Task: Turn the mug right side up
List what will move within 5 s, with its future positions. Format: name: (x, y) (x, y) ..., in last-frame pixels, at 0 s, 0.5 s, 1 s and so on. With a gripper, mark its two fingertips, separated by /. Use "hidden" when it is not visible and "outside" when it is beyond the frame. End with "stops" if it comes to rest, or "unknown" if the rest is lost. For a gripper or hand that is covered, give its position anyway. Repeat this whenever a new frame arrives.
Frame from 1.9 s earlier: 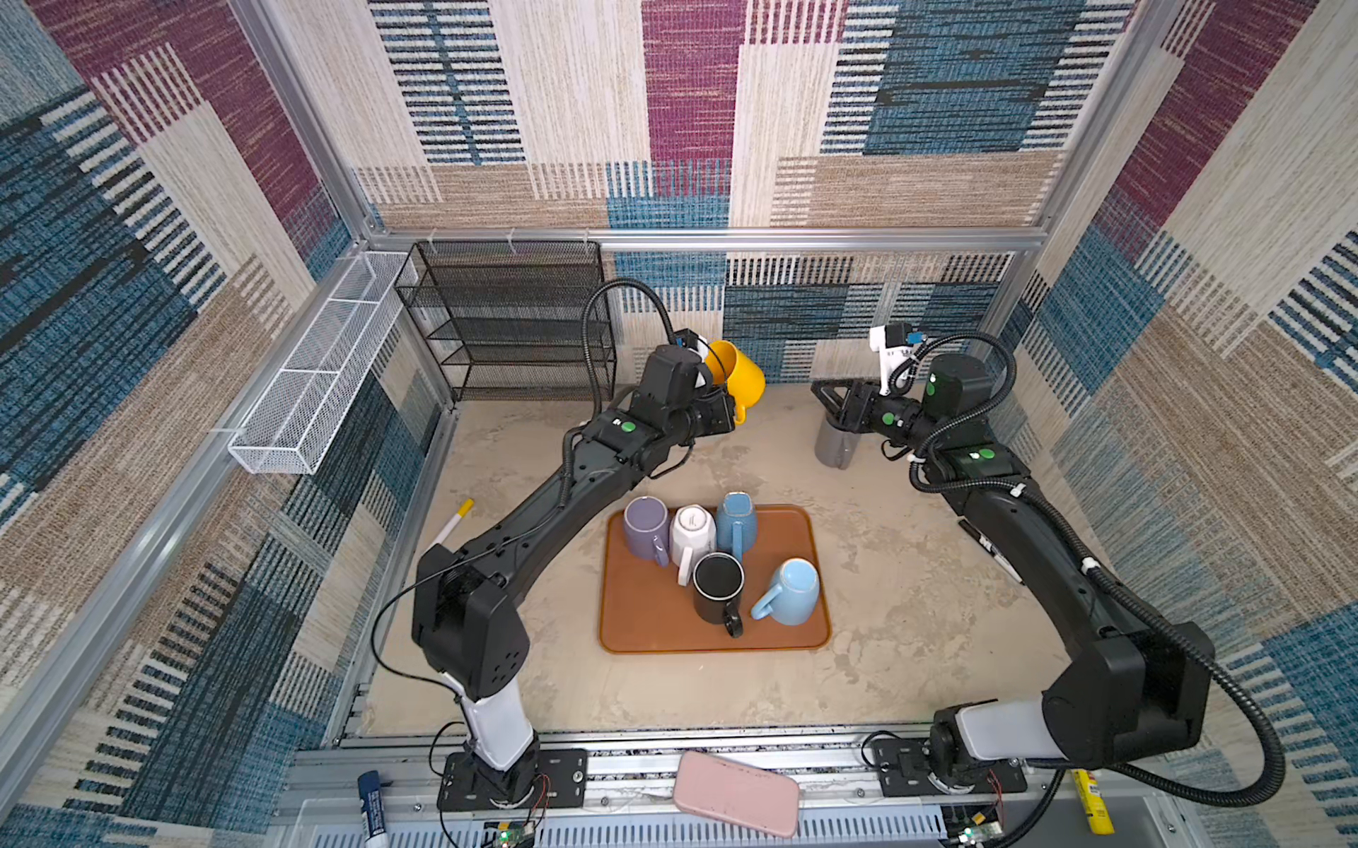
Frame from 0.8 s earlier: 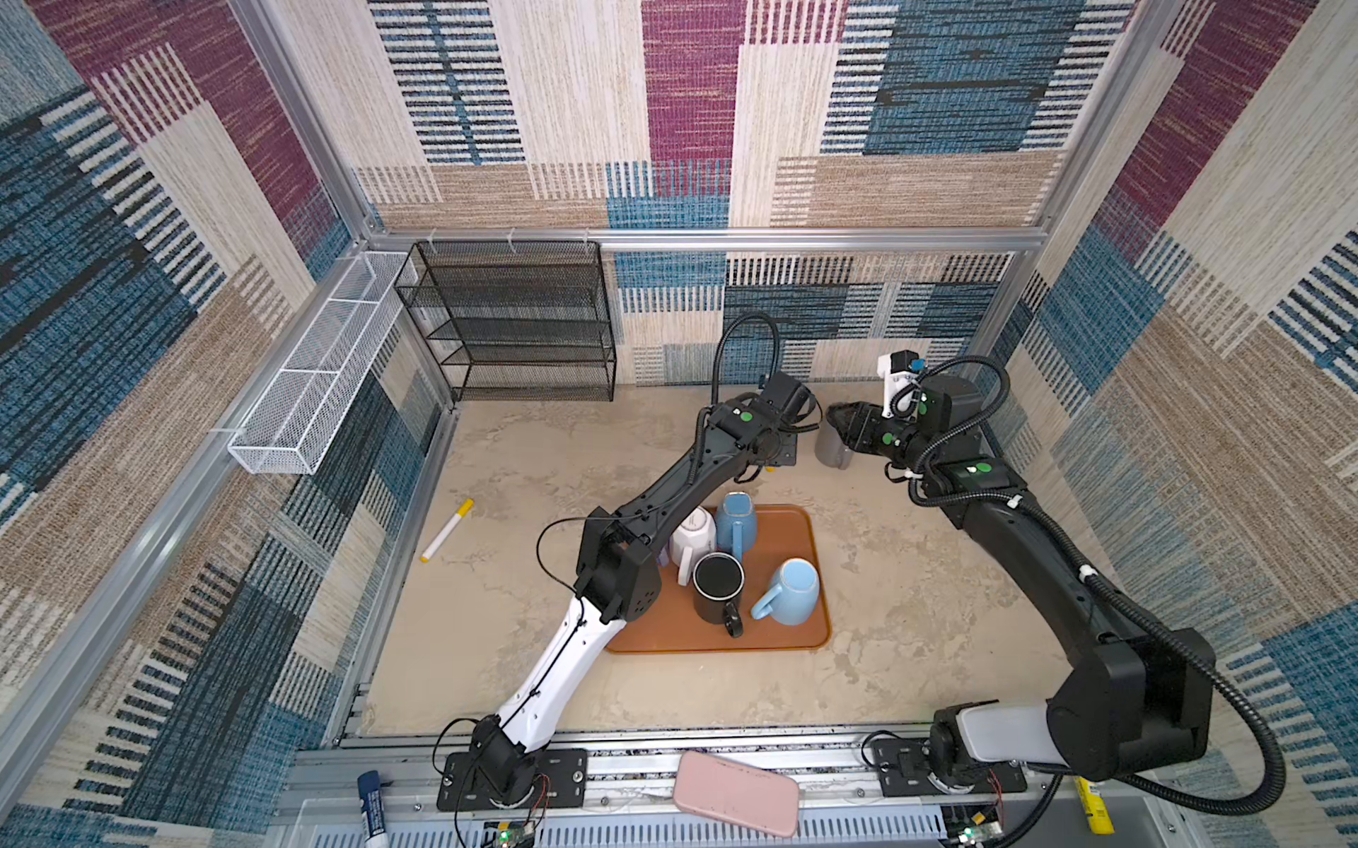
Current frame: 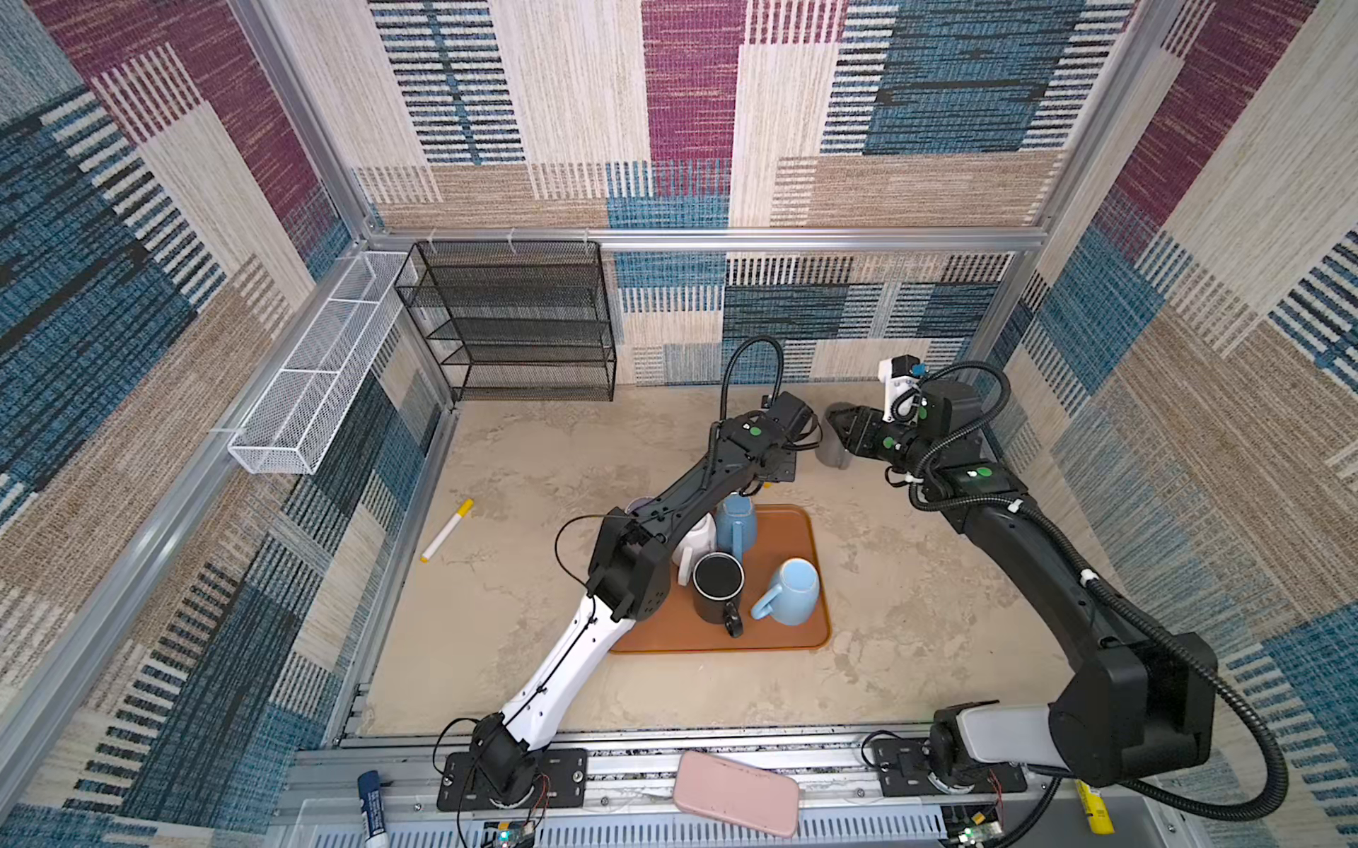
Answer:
robot's left gripper: (769, 466)/(774, 466) (770, 466)/(775, 466) (771, 466)/(776, 466) (771, 465)/(777, 466) (771, 465)/(777, 466) (769, 466)/(780, 466) (764, 455)/(788, 456) (717, 457)/(741, 456) (664, 445)/(688, 442) stops
robot's right gripper: (830, 415)/(842, 418) (830, 415)/(842, 418) (830, 415)/(843, 418) (830, 413)/(843, 416) (831, 413)/(844, 416) (832, 412)/(845, 415) (835, 414)/(850, 418) (803, 445)/(821, 449) (770, 460)/(788, 462) stops

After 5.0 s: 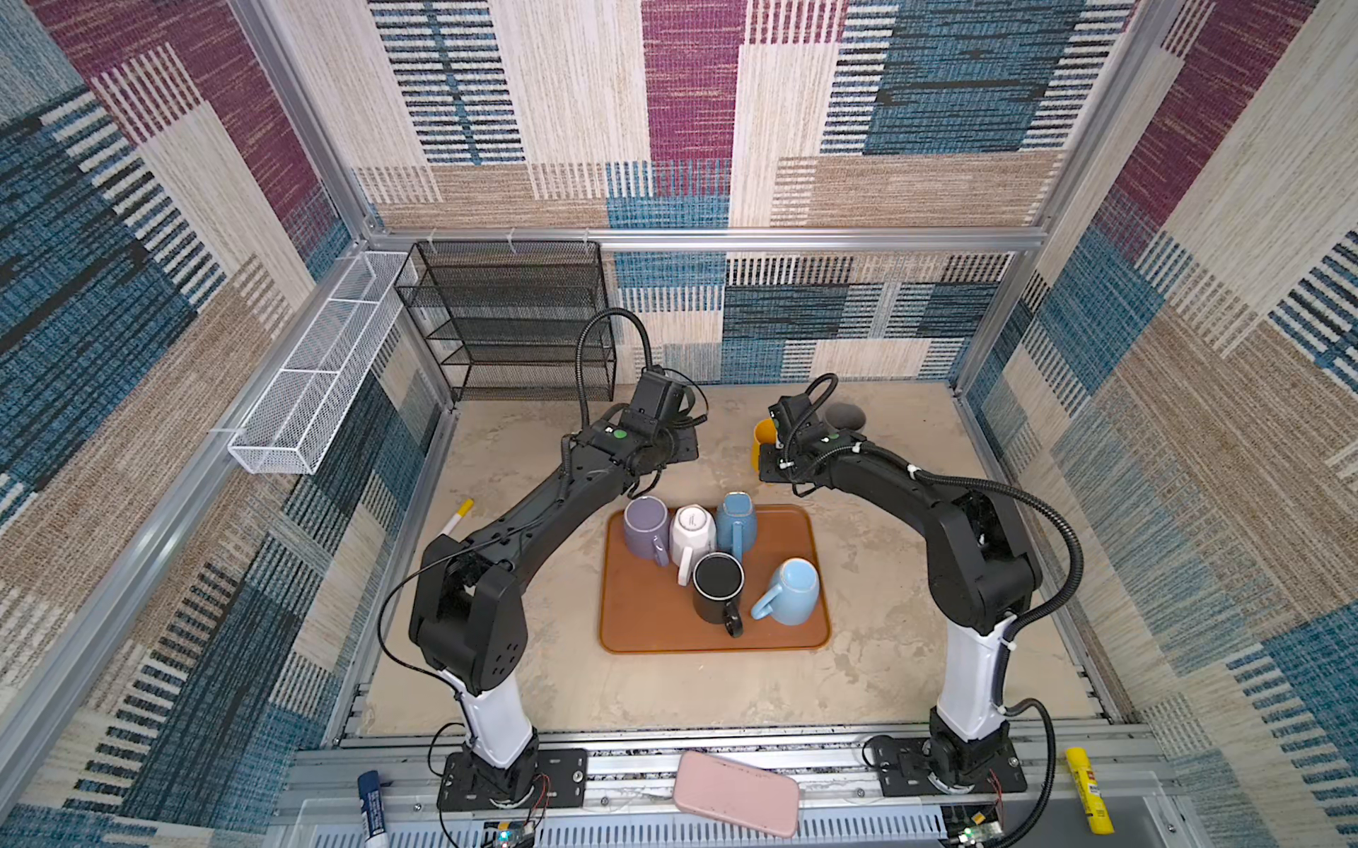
robot's left gripper: (670, 440)/(692, 437) (670, 439)/(691, 436) (670, 439)/(691, 436) (669, 441)/(691, 438) (667, 443)/(690, 440) (649, 461)/(673, 458) (628, 522)/(653, 519) (644, 549)/(669, 546) (642, 547)/(667, 545) (629, 548)/(651, 547) (638, 549)/(650, 548)
robot's right gripper: (769, 466)/(779, 466) (782, 464)/(790, 464) (797, 459)/(804, 459) (798, 454)/(808, 455) (801, 445)/(817, 445) (796, 441)/(811, 441) (784, 436)/(798, 436) stops

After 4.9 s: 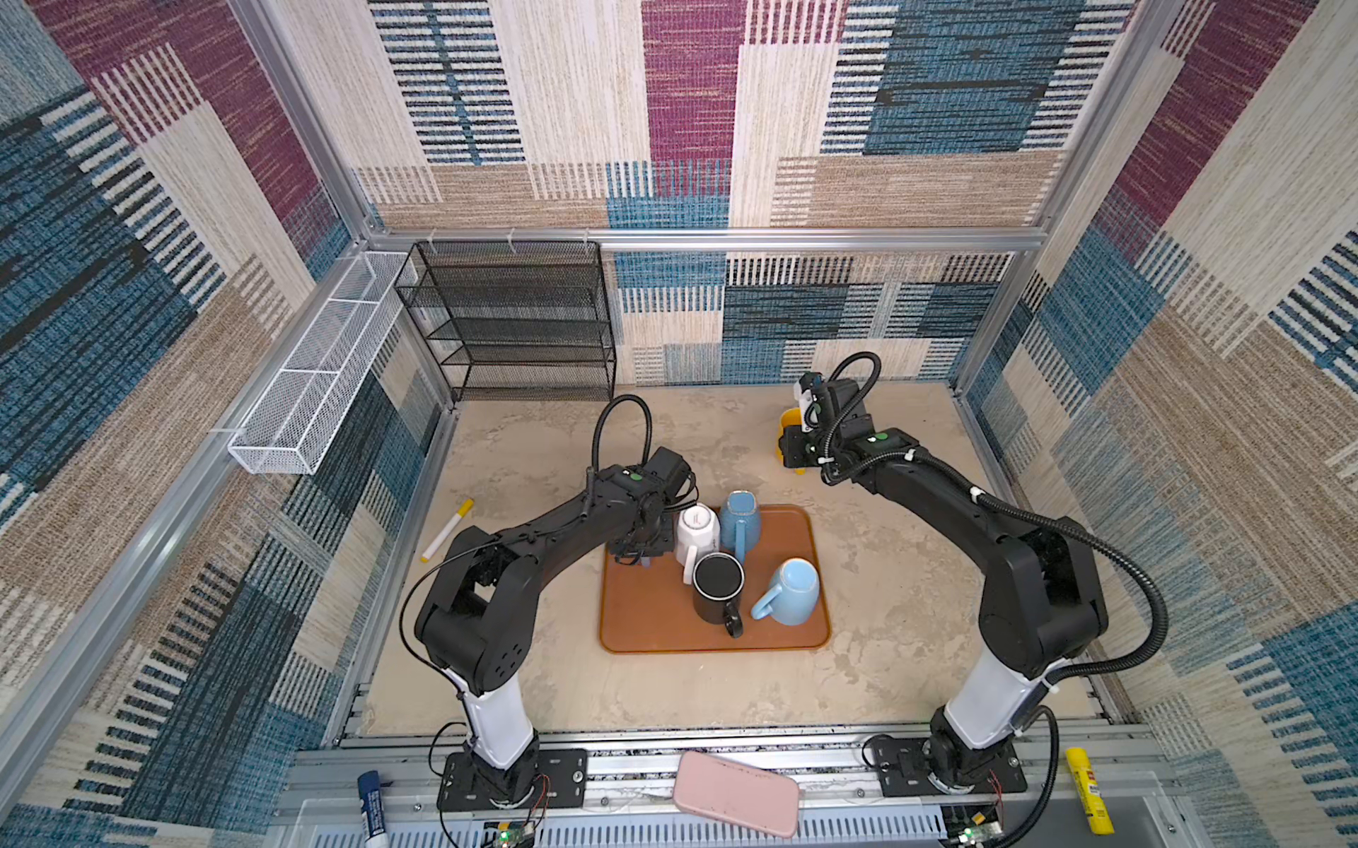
purple mug: (641, 530) hidden hidden (651, 437) (663, 401) (679, 372) (693, 363) (703, 365) (707, 365) stops
robot's left gripper: (638, 548)/(650, 547) (642, 550)/(649, 550) (638, 535)/(643, 535) (644, 487)/(649, 487) (663, 429)/(667, 428) (682, 406)/(686, 406) (695, 401)/(697, 402) stops
robot's right gripper: (780, 443)/(794, 442) (782, 443)/(795, 442) (782, 443)/(795, 442) (764, 439)/(776, 439) (745, 428)/(753, 427) (736, 421)/(739, 419) (723, 413)/(722, 409) stops

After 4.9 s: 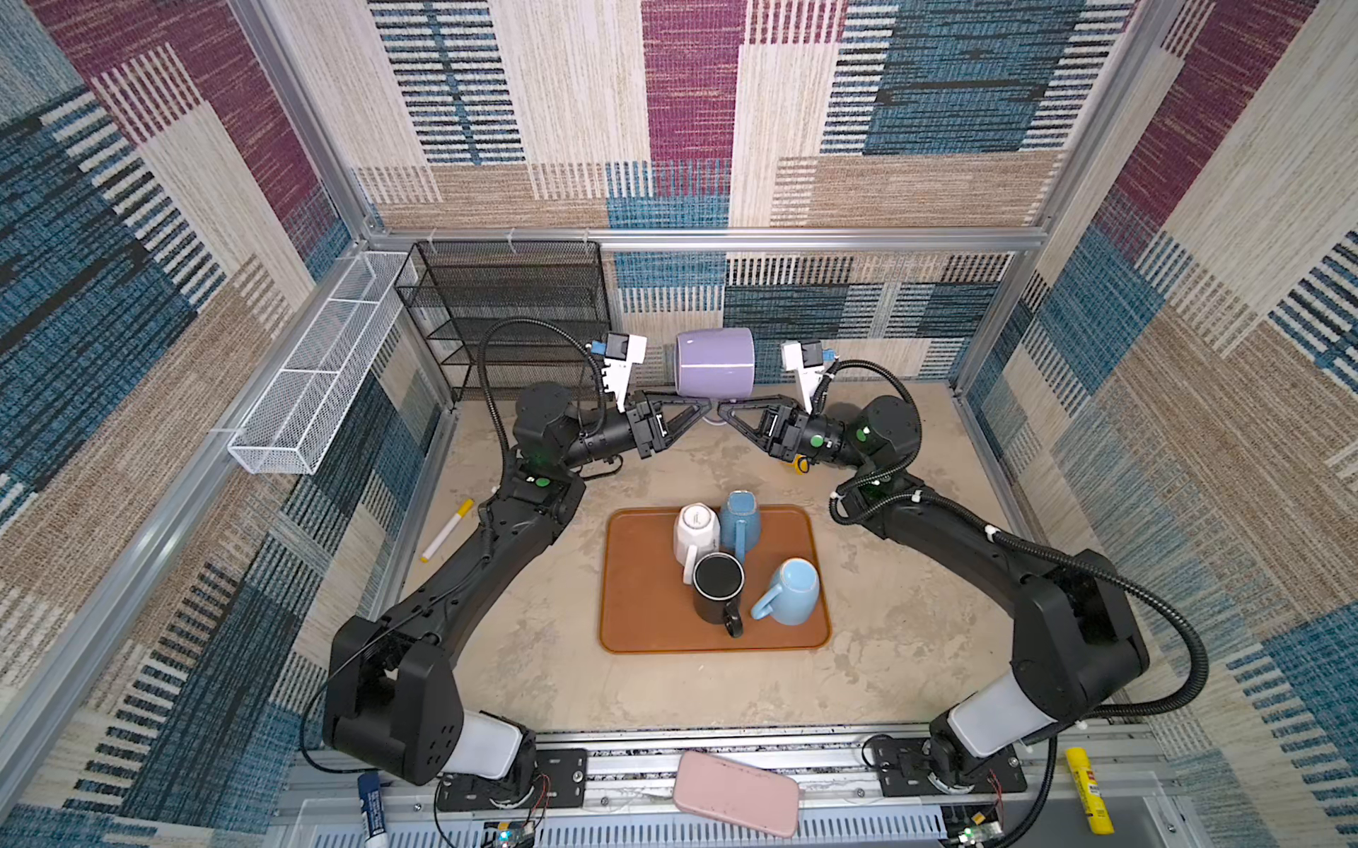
purple mug: (715, 365) (710, 371) (707, 373) (715, 383) (723, 396) (732, 407) hidden hidden hidden hidden hidden
robot's left gripper: (702, 398)/(708, 402) (691, 409)/(698, 412) (680, 416)/(689, 419) (677, 418)/(687, 421) (678, 420)/(687, 423) (681, 429)/(690, 432) stops
robot's right gripper: (719, 410)/(719, 408) (719, 415)/(720, 413) (720, 407)/(723, 406) (724, 415)/(729, 415) (730, 422)/(736, 422) (731, 428)/(738, 428) (742, 440)/(749, 440) (745, 446)/(753, 446) (751, 456)/(758, 455) stops

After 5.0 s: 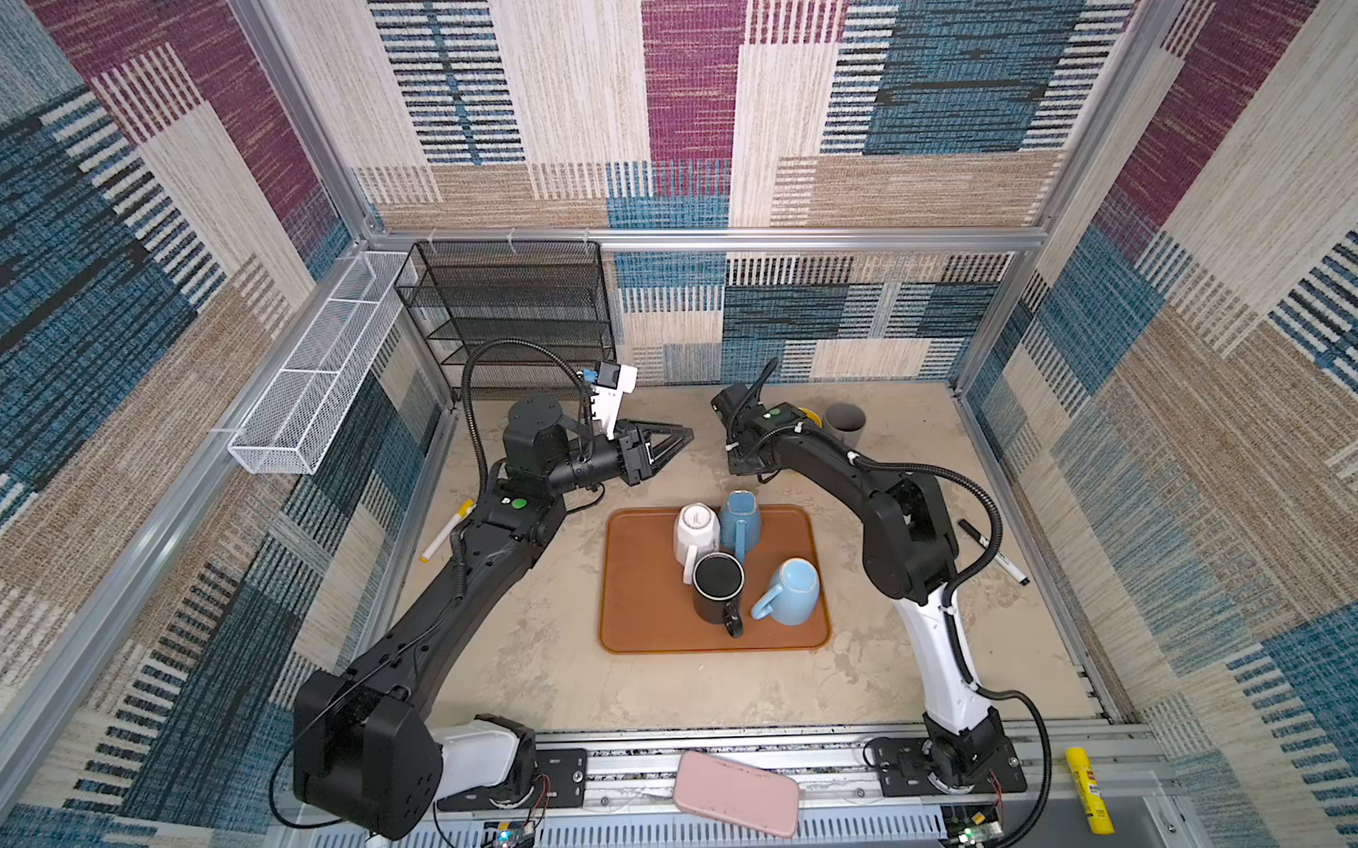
robot's left gripper: (683, 431)/(691, 434) (683, 432)/(691, 435) (683, 430)/(691, 434) (679, 426)/(688, 429) (676, 429)/(687, 431) (668, 431)/(682, 432) (664, 488)/(681, 486) (666, 563)/(687, 562) (675, 561)/(694, 558) stops
robot's right gripper: (755, 459)/(762, 459) (757, 463)/(764, 462) (757, 463)/(764, 463) (754, 460)/(766, 459) (758, 448)/(771, 447) (761, 434)/(773, 433) (758, 403)/(771, 402) (760, 395)/(772, 394) (757, 397)/(768, 396) stops

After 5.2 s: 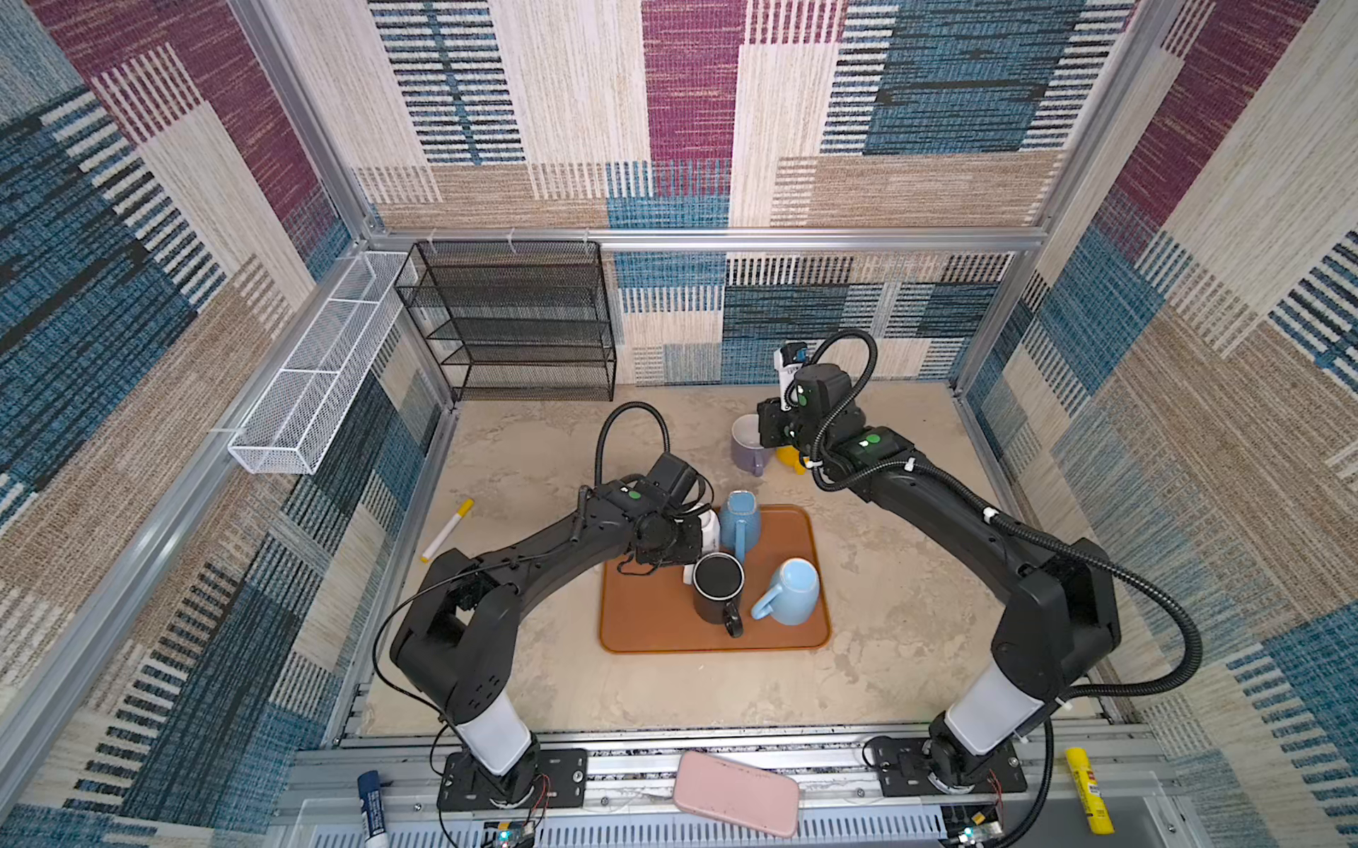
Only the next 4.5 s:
white mug: (696, 536) (694, 533) (688, 530) (670, 531) (652, 534) (654, 530) (653, 527) (651, 524) (654, 509) (660, 502)
robot's left gripper: (683, 556)/(698, 554) (678, 548)/(692, 548) (681, 551)/(689, 551) (664, 553)/(668, 553) (641, 559)/(654, 559) (646, 552)/(656, 553) (647, 551)/(652, 551) (645, 545)/(650, 545) (647, 529)/(653, 529) (650, 522)/(656, 521)
robot's right gripper: (760, 407)/(770, 406) (761, 408)/(771, 407) (764, 411)/(774, 410) (764, 413)/(774, 412) (762, 413)/(773, 411) (763, 410)/(773, 409) (761, 411)/(772, 409) (754, 417)/(771, 416) (746, 423)/(763, 421) (739, 432)/(755, 431)

